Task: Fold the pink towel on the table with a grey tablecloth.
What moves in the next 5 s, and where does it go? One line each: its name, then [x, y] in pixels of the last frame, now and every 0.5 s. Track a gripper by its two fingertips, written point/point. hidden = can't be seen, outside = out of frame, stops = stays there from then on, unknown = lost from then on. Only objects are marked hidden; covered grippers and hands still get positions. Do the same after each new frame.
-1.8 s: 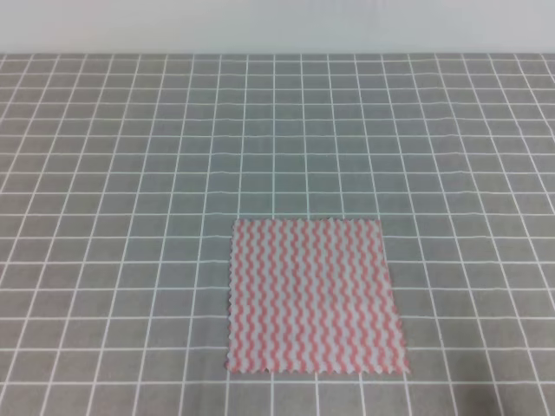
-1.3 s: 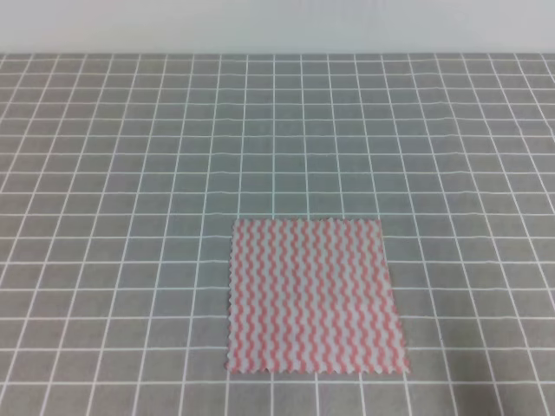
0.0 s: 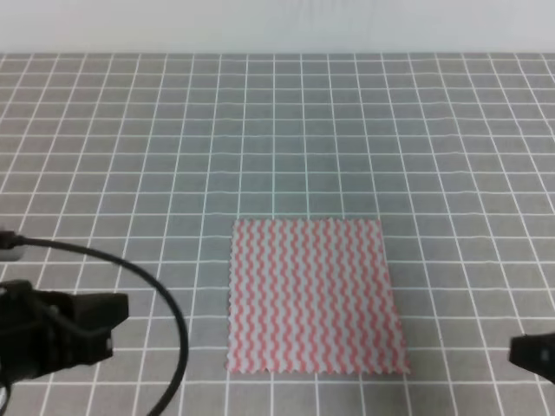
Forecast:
pink zigzag towel: [313, 297] [313, 297] [313, 297] [313, 297] [313, 297] [312, 297] [309, 294] [305, 284] [302, 276] stops
left gripper: [127, 315]/[126, 298] [189, 311]/[189, 295] [203, 313]/[203, 297] [204, 314]/[204, 298] [204, 315]/[205, 300] [205, 320]/[206, 304] [199, 315]/[199, 298] [233, 329]/[221, 307] [254, 345]/[236, 319] [255, 355]/[238, 329] [246, 344]/[236, 332]
right gripper: [513, 360]/[515, 342] [425, 373]/[427, 355] [392, 378]/[395, 354] [382, 371]/[387, 345] [378, 363]/[384, 342] [379, 353]/[381, 344] [361, 326]/[363, 318] [353, 293]/[355, 286] [348, 269]/[349, 262] [346, 263]/[348, 256] [346, 262]/[348, 255]

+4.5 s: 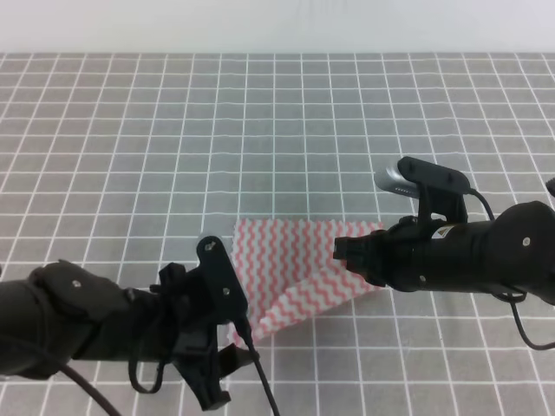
pink zigzag towel: [302, 273] [302, 272] [302, 272] [305, 268] [308, 264] [311, 262] stops
left gripper: [255, 355]/[238, 329] [246, 344]/[236, 332] [244, 340]/[238, 334] [244, 301]/[238, 296] [244, 263]/[239, 258] [247, 258]/[242, 253] [245, 253]/[242, 246] [235, 233]/[238, 219] [236, 232]/[242, 217] [244, 244]/[249, 232] [251, 250]/[256, 240]
right gripper: [346, 263]/[348, 256] [346, 262]/[348, 255] [346, 262]/[348, 255] [355, 256]/[356, 249] [363, 250]/[365, 243] [367, 250]/[369, 243] [370, 249]/[372, 242] [367, 244]/[369, 237] [363, 240]/[365, 233] stops

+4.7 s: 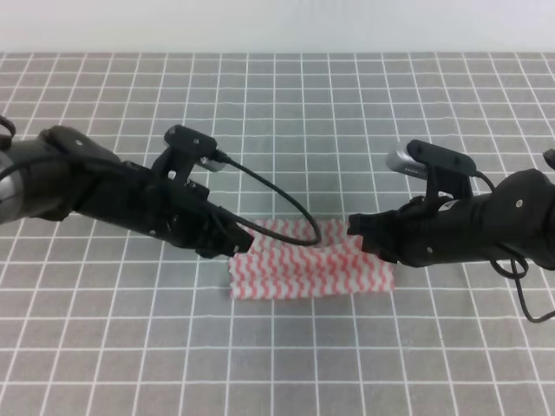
left gripper: [247, 249]/[251, 238] [253, 251]/[259, 241] [260, 253]/[266, 243] [264, 254]/[271, 245] [263, 252]/[271, 242] [265, 268]/[271, 259] [261, 257]/[258, 237] [260, 254]/[258, 234] [263, 265]/[262, 246] [261, 260]/[260, 247] [261, 240]/[258, 233]
right gripper: [361, 242]/[362, 235] [360, 242]/[362, 235] [360, 242]/[362, 235] [360, 241]/[362, 234] [359, 234]/[361, 228] [359, 233]/[361, 226] [359, 233]/[361, 226] [359, 233]/[361, 226] [360, 231]/[362, 224] [360, 231]/[362, 224] [362, 227]/[364, 220]

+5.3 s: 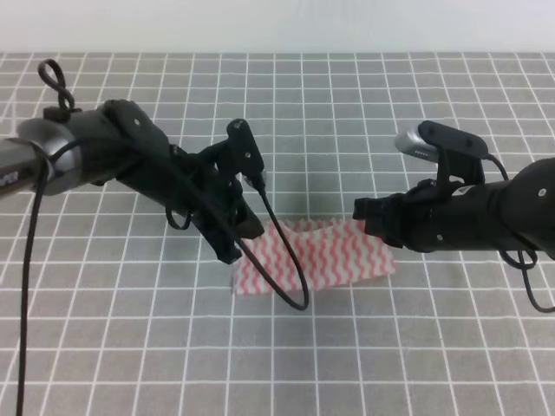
pink zigzag towel: [311, 255] [313, 251] [311, 249] [310, 248] [311, 244] stops
left gripper: [261, 233]/[259, 227] [254, 227]/[253, 221] [253, 223]/[251, 217] [251, 221]/[249, 216] [250, 215]/[248, 210] [255, 209]/[253, 204] [257, 205]/[254, 200] [260, 208]/[251, 191] [262, 180]/[249, 159] [263, 231]/[266, 217] [263, 251]/[270, 239]

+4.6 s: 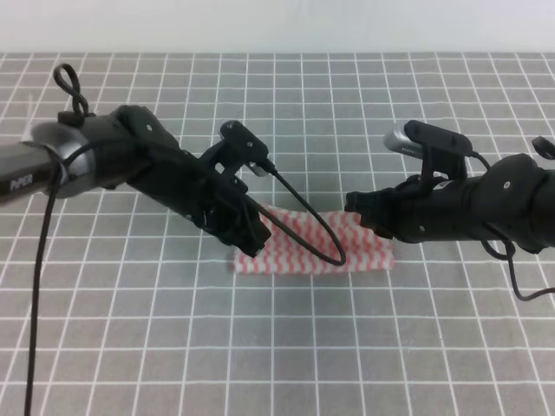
left gripper: [263, 245]/[270, 233] [263, 252]/[270, 241] [264, 259]/[271, 249] [265, 264]/[271, 255] [265, 261]/[272, 252] [265, 246]/[272, 236] [265, 235]/[273, 224] [266, 238]/[274, 228] [266, 240]/[274, 229] [266, 251]/[273, 237] [267, 256]/[274, 240]
right gripper: [359, 218]/[361, 211] [363, 218]/[365, 210] [368, 218]/[369, 210] [370, 220]/[371, 209] [367, 230]/[368, 209] [361, 236]/[361, 211] [358, 242]/[356, 215] [360, 251]/[356, 223] [362, 253]/[357, 224] [364, 259]/[358, 229] [363, 265]/[357, 232]

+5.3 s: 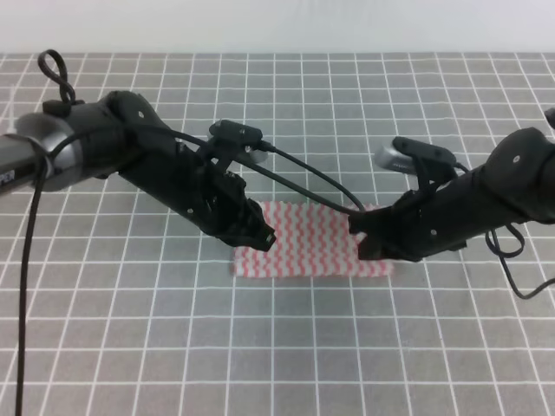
left gripper: [267, 248]/[274, 232] [266, 244]/[273, 229] [258, 206]/[265, 192] [262, 227]/[270, 205] [263, 246]/[272, 220] stops
right gripper: [360, 256]/[356, 224] [347, 268]/[343, 233] [350, 245]/[346, 211] [366, 233]/[358, 197] [373, 239]/[367, 201] [377, 243]/[371, 205] [376, 249]/[371, 209] [372, 255]/[368, 214] [372, 253]/[365, 211] [372, 248]/[364, 206] [373, 247]/[364, 203]

